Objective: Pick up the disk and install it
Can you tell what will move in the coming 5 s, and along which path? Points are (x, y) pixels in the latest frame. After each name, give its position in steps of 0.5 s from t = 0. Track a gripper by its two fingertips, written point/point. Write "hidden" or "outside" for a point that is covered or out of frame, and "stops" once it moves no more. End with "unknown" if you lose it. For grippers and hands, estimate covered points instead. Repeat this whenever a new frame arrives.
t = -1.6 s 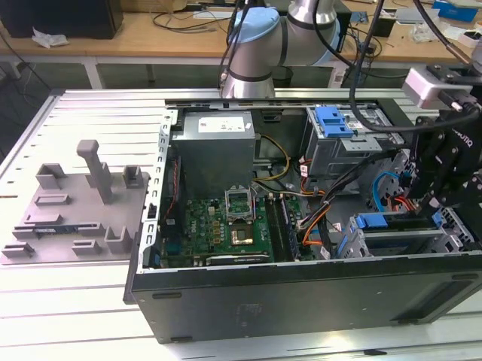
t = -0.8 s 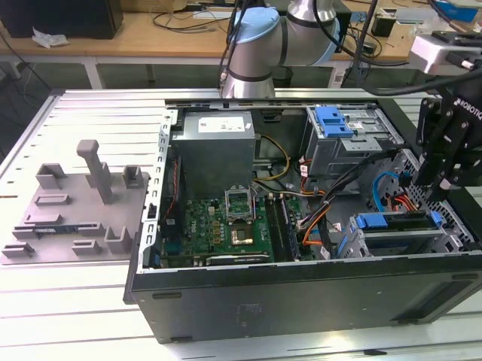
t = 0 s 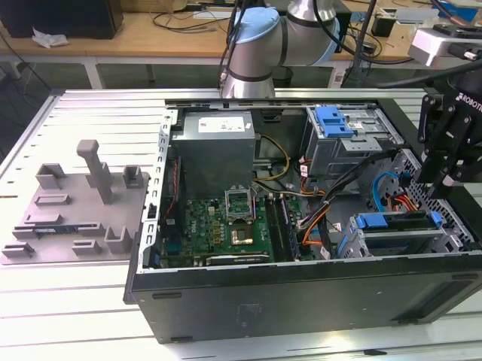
gripper: (422, 183)/(434, 196) (422, 183)/(434, 196) (422, 182)/(434, 196) (419, 175)/(430, 188) (417, 171)/(428, 183) (412, 172)/(423, 183) (407, 170)/(417, 181) (404, 171)/(414, 182) stops

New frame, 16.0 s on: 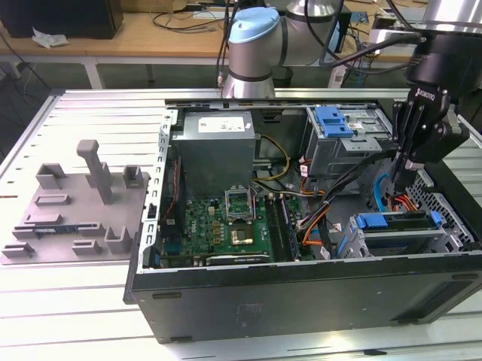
gripper: (399, 182)/(401, 184) (397, 183)/(399, 185) (397, 183)/(399, 185) (397, 185)/(399, 187) (396, 186)/(398, 188) (398, 187)/(399, 190) (398, 189)/(400, 191) (398, 190)/(400, 193) (398, 193)/(400, 196) stops

